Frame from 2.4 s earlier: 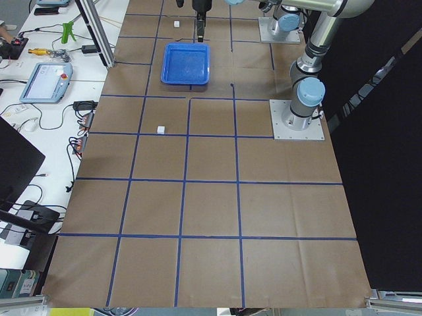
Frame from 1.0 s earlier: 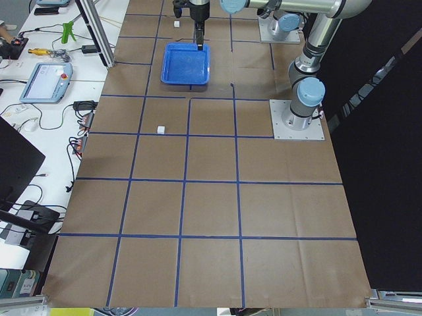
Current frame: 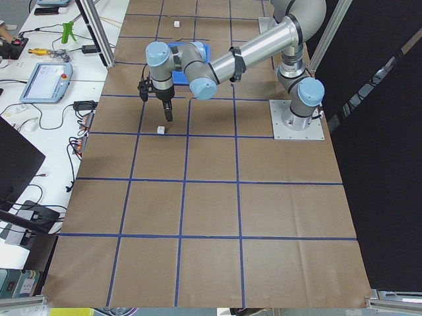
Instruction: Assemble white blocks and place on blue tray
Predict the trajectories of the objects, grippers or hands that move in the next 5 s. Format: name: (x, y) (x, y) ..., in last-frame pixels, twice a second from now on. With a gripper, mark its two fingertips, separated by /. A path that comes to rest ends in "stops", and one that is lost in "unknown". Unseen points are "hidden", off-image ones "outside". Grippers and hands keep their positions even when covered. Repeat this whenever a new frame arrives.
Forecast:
white block: (161, 130) (161, 130) (161, 130) (161, 130) (161, 130) (161, 123) (160, 112) (160, 100) (169, 86) (178, 72) (186, 61)
robot's left gripper: (170, 119)/(169, 104) (163, 129)/(164, 114) (162, 131)/(163, 116) (160, 134)/(161, 119) (158, 136)/(160, 122) (160, 136)/(162, 127) (159, 133)/(161, 127) (158, 104)/(160, 99) (164, 76)/(168, 72) (177, 61)/(183, 60) (185, 65)/(191, 65)
robot's right gripper: outside outside outside outside outside (185, 11)/(172, 10) (185, 17)/(172, 16) (185, 20)/(173, 20) (184, 22)/(174, 22) (181, 22)/(176, 22) (178, 18)/(173, 17)

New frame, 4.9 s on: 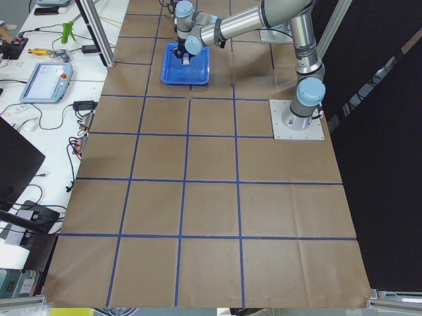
white block: (177, 24) (178, 16) (179, 11) hidden hidden hidden hidden (190, 59) (191, 62) stops
robot's left gripper: (183, 64)/(189, 63) (187, 66)/(193, 66) (188, 67)/(194, 67) (188, 68)/(195, 68) (182, 59)/(197, 59) (190, 41)/(206, 40) (199, 36)/(217, 32) (201, 34)/(216, 26) (194, 36)/(200, 24) (190, 38)/(191, 25) (197, 39)/(198, 26)
robot's right gripper: (179, 19)/(174, 19) (179, 11)/(173, 11) (184, 12)/(179, 11) (189, 19)/(184, 19) (191, 27)/(186, 27) (189, 38)/(184, 37) (189, 52)/(183, 51) (193, 59)/(188, 58) (193, 61)/(187, 60) stops

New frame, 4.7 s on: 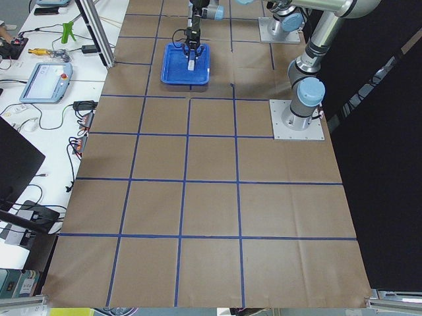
robot's left gripper: (193, 38)/(193, 25) (199, 40)/(200, 26) (201, 42)/(202, 29) stops
robot's right gripper: (194, 63)/(188, 62) (194, 63)/(188, 62) (195, 63)/(187, 62) (196, 61)/(185, 60) (195, 57)/(181, 54) (197, 43)/(185, 41) (197, 19)/(188, 14) outside outside stops

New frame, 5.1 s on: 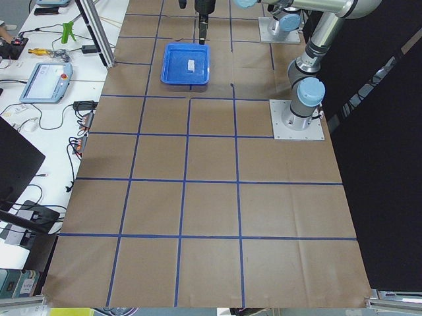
robot's right gripper: outside outside outside outside outside outside (198, 7)/(182, 7) (196, 11)/(180, 11) (197, 26)/(182, 26) (196, 44)/(182, 43) (199, 57)/(185, 58)

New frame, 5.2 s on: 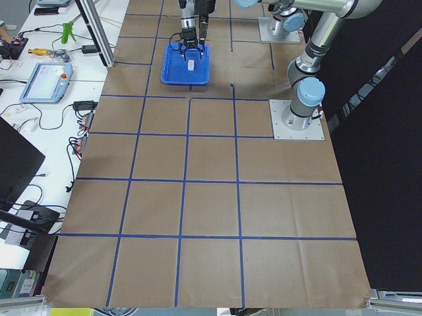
robot's right gripper: (200, 59)/(186, 60) (198, 60)/(184, 60) (196, 56)/(182, 55) (194, 37)/(180, 34) (193, 19)/(185, 12) (199, 2)/outside outside stops

